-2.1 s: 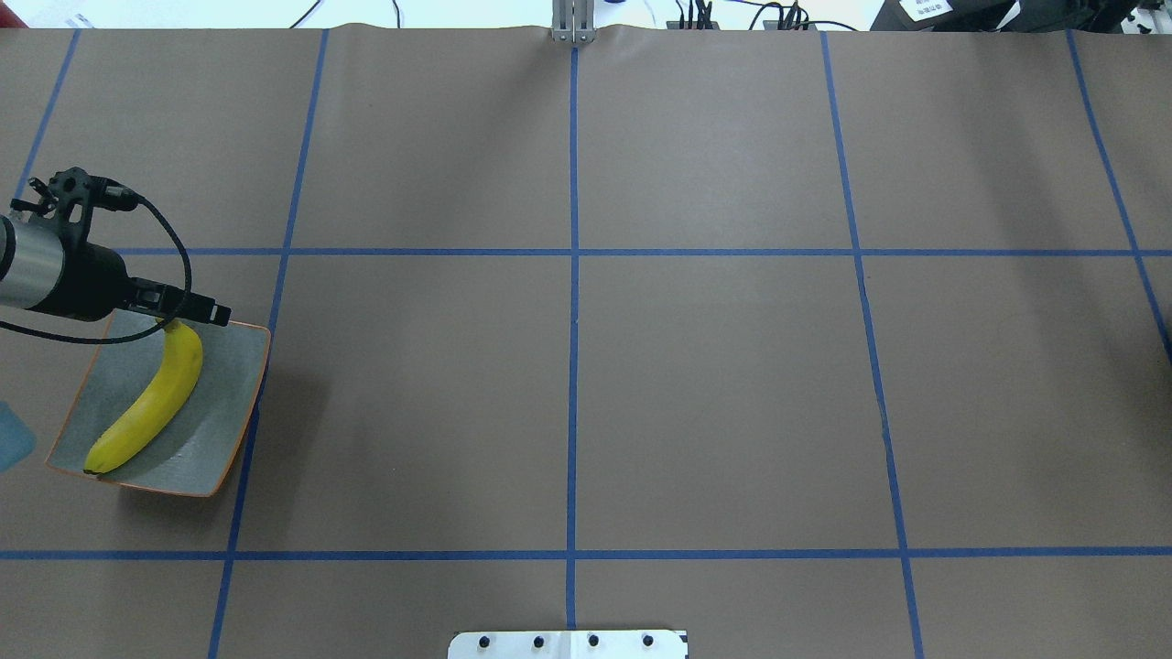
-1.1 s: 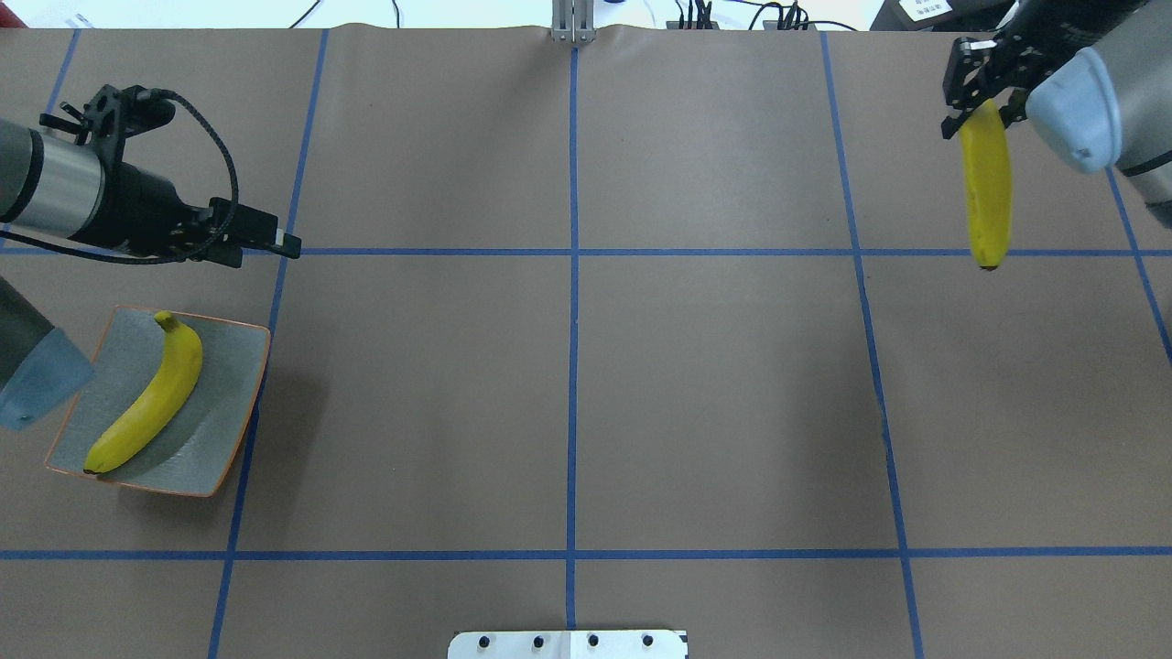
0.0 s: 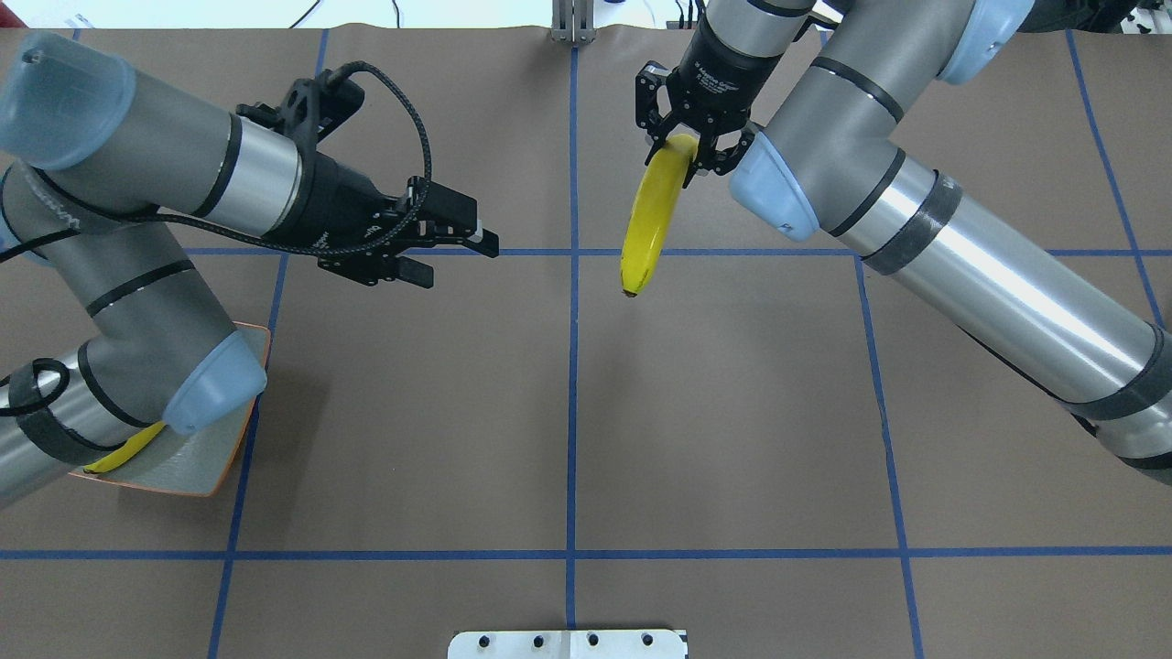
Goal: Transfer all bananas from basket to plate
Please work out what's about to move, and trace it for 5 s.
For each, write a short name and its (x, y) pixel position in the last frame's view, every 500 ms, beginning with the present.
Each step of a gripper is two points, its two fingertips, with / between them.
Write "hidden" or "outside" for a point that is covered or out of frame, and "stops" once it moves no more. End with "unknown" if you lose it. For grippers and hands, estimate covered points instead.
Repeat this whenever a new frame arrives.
yellow banana: (654, 212) (613, 235) (595, 252) (588, 264) (588, 271) (588, 276) (588, 276) (587, 278) (584, 285) (582, 279) (581, 272)
robot's left gripper: (433, 275)/(492, 247) (509, 303)/(573, 280) (538, 299)/(603, 277) (544, 289)/(609, 269) (560, 280)/(626, 260) (561, 278)/(626, 257) (569, 281)/(622, 265) (581, 283)/(616, 272) (576, 288)/(610, 283) (578, 288)/(606, 284) (569, 274)/(596, 268)
robot's right gripper: (655, 164)/(686, 182) (614, 184)/(644, 203) (594, 205)/(624, 222) (590, 212)/(621, 229) (587, 222)/(618, 239) (587, 226)/(618, 243) (585, 225)/(617, 242) (586, 225)/(617, 242) (583, 220)/(622, 241) (584, 211)/(655, 250) (613, 161)/(684, 206)

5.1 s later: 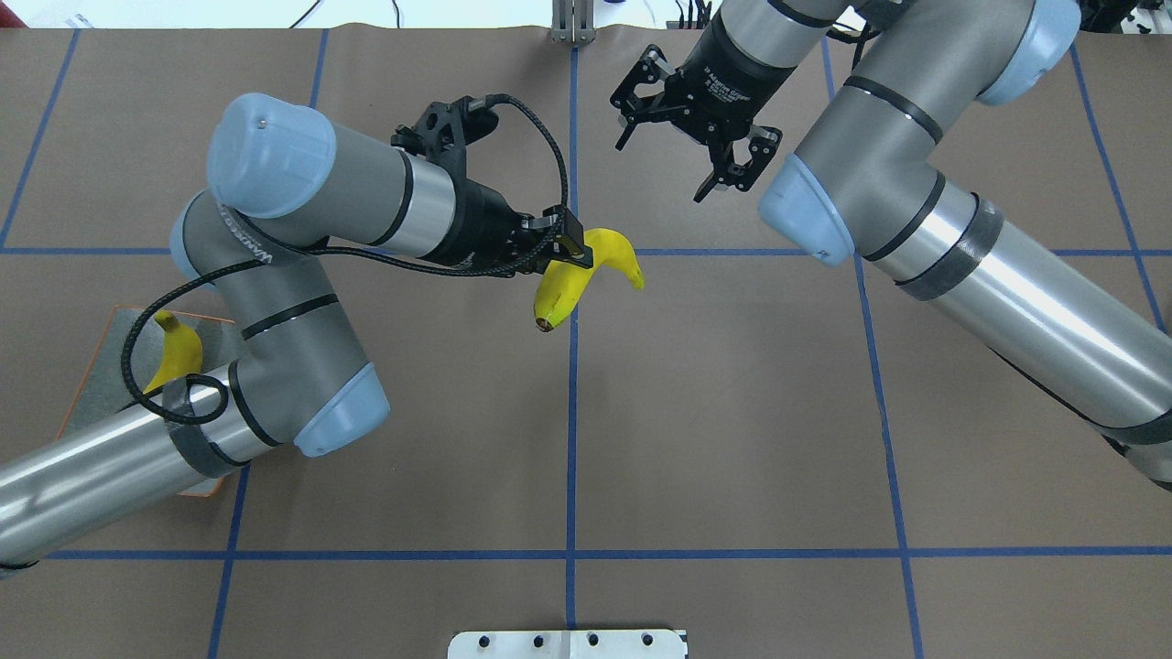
yellow banana: (580, 271) (481, 280) (343, 311) (213, 334) (165, 345) (158, 344) (171, 361) (186, 401) (178, 416) stops
robot's left gripper: (560, 269)/(588, 261) (454, 286)/(476, 262) (309, 331)/(319, 297) (196, 354)/(195, 320) (140, 368)/(136, 335) (135, 371)/(130, 338) (136, 361)/(128, 325) (119, 387)/(99, 311) (120, 387)/(100, 311) (145, 361)/(131, 285) (166, 254)/(184, 191)
robot's right gripper: (622, 151)/(693, 198) (650, 133)/(719, 180) (656, 135)/(724, 182) (654, 137)/(723, 184) (654, 138)/(723, 185) (658, 141)/(726, 187) (662, 142)/(730, 189) (663, 144)/(732, 189) (667, 144)/(735, 189) (702, 127)/(771, 169) (805, 113)/(874, 144)

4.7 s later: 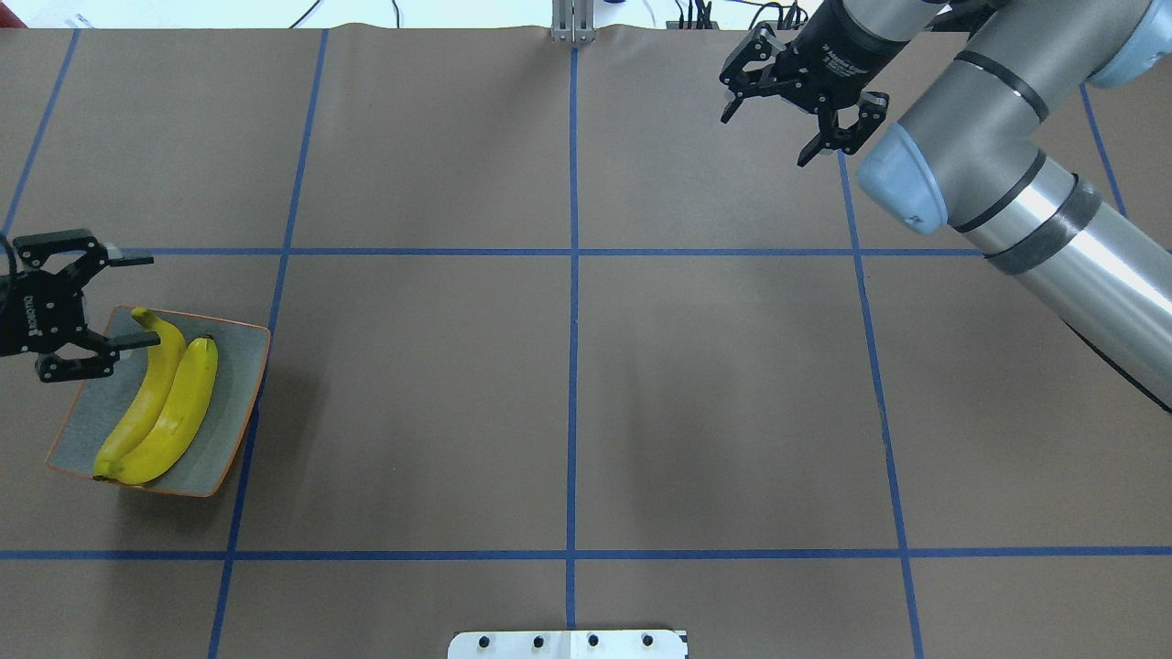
robot's left gripper: (161, 331)/(155, 258) (164, 233)/(192, 178) (193, 184)/(235, 134) (208, 173)/(250, 121) (217, 167)/(260, 116) (227, 168)/(270, 118) (229, 172)/(273, 122) (231, 175)/(274, 125) stops
robot's right gripper: (729, 121)/(798, 160) (852, 116)/(922, 141) (1068, 167)/(1137, 162) outside outside outside outside outside outside outside outside

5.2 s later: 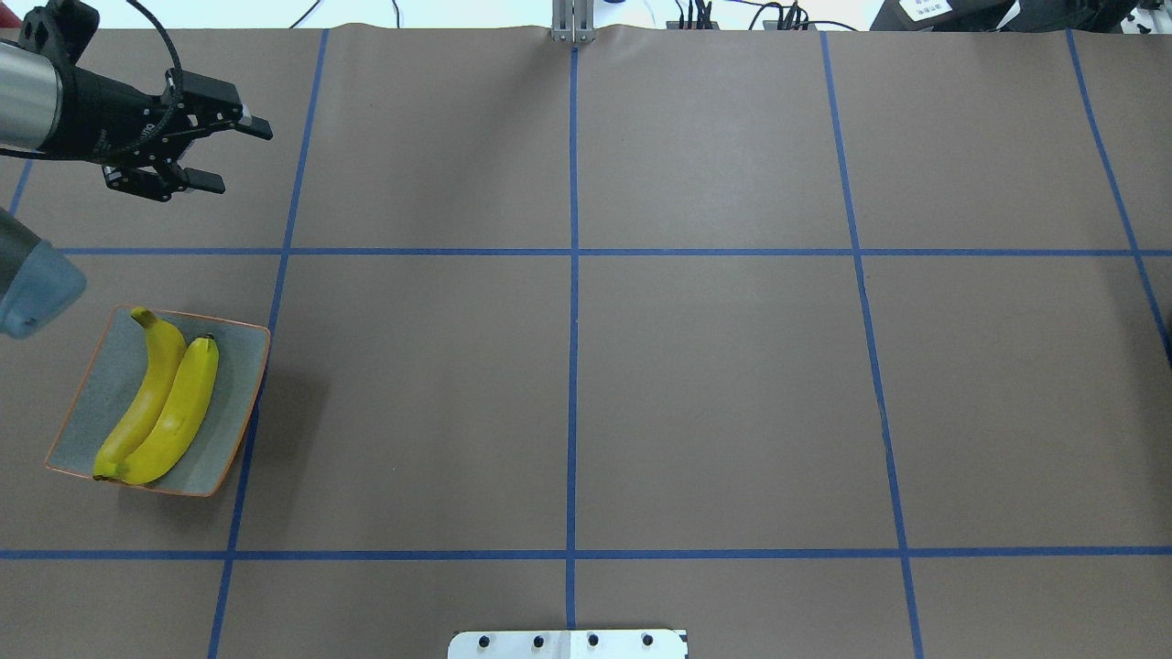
curved bright yellow banana: hidden hidden hidden hidden (976, 148) (846, 161) (748, 157) (685, 161) (630, 169) (619, 159) (620, 155)
robot's left gripper: (226, 184)/(270, 135) (225, 187)/(267, 139) (229, 190)/(270, 144) (243, 198)/(285, 152) (270, 203)/(313, 158) (337, 178)/(379, 124) (382, 192)/(419, 131) (430, 207)/(460, 132) (480, 170)/(490, 67) (525, 170)/(524, 61) (583, 200)/(581, 95)
robot's right gripper: outside outside outside outside (1028, 149)/(1060, 151) (833, 171)/(863, 175) (736, 163)/(763, 174) (655, 160)/(678, 181) (610, 171)/(627, 199) (613, 158)/(627, 190) (613, 153)/(626, 185)

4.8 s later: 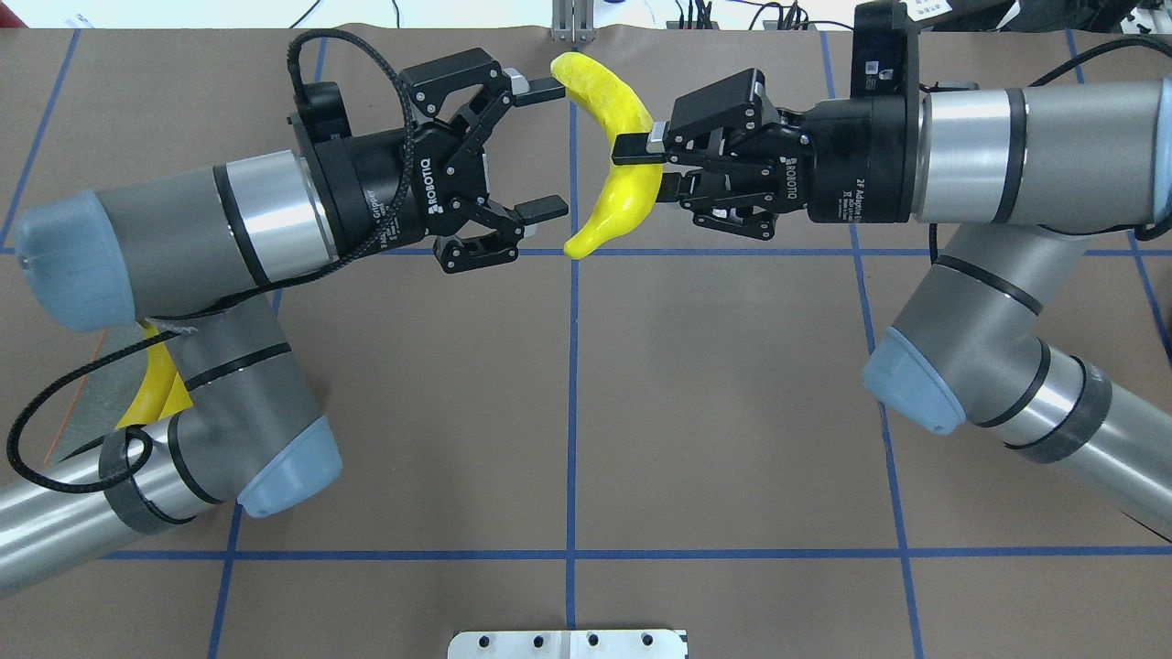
curved bright yellow banana: (619, 154) (621, 156) (623, 161) (624, 165) (624, 167) (624, 167) (621, 167) (587, 173) (511, 199) (411, 247) (306, 297)
robot's left gripper: (566, 196)/(563, 90) (600, 186)/(598, 81) (613, 168)/(609, 64) (619, 158)/(615, 60) (628, 141)/(626, 71) (630, 129)/(628, 81) (628, 132)/(627, 84) (604, 127)/(602, 80) (514, 174)/(522, 141) (421, 226)/(447, 208) (294, 278)/(326, 272)
robot's right gripper: (612, 153)/(626, 185) (613, 154)/(627, 187) (615, 157)/(628, 191) (616, 162)/(630, 195) (617, 163)/(630, 196) (617, 157)/(635, 203) (629, 136)/(657, 219) (755, 113)/(777, 188) (946, 78)/(977, 116) (1053, 139)/(1103, 143) (1112, 173)/(1170, 165)

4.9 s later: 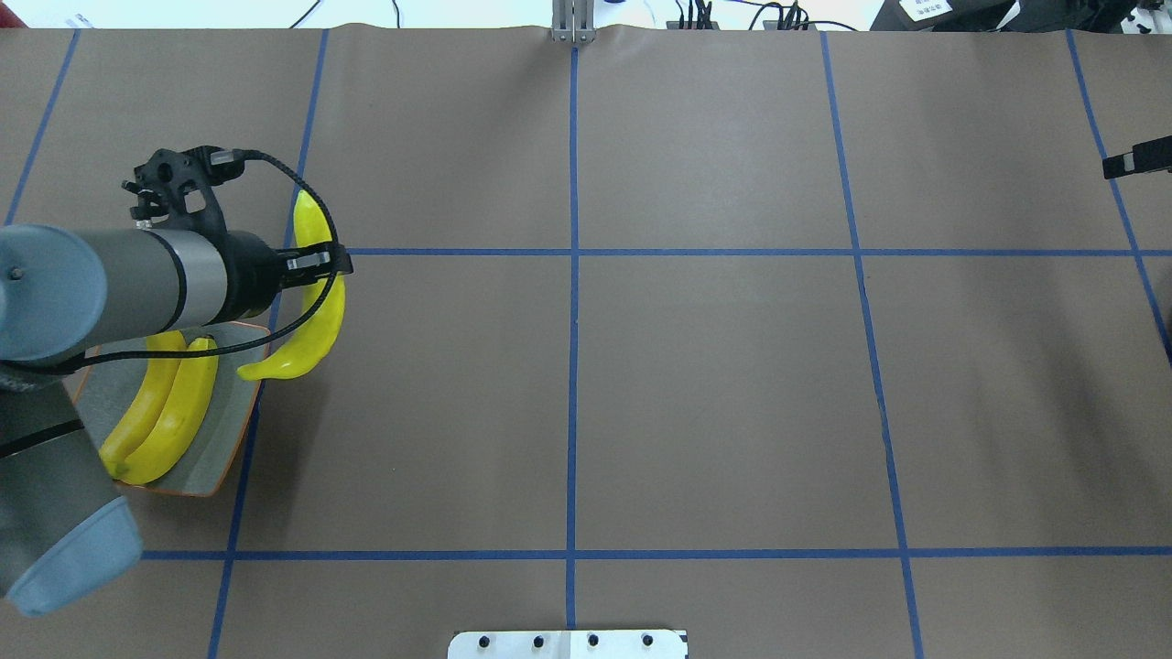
curved bright yellow banana: (311, 295) (265, 318) (218, 341) (180, 363) (186, 374) (191, 383) (194, 387) stops
robot's left gripper: (311, 272)/(342, 265) (179, 302)/(215, 303) (169, 316)/(204, 316) (189, 341)/(223, 339) (198, 363)/(232, 361) (198, 369)/(232, 367) (198, 372)/(240, 369) (185, 371)/(260, 367) (197, 355)/(273, 355) (215, 334)/(292, 337) (232, 329)/(308, 332)
robot's right gripper: (1107, 170)/(1166, 164) (1138, 205)/outside (1144, 217)/outside (1144, 219)/outside (1143, 220)/outside (1143, 221)/outside (1144, 223)/outside (1146, 225)/outside outside outside outside

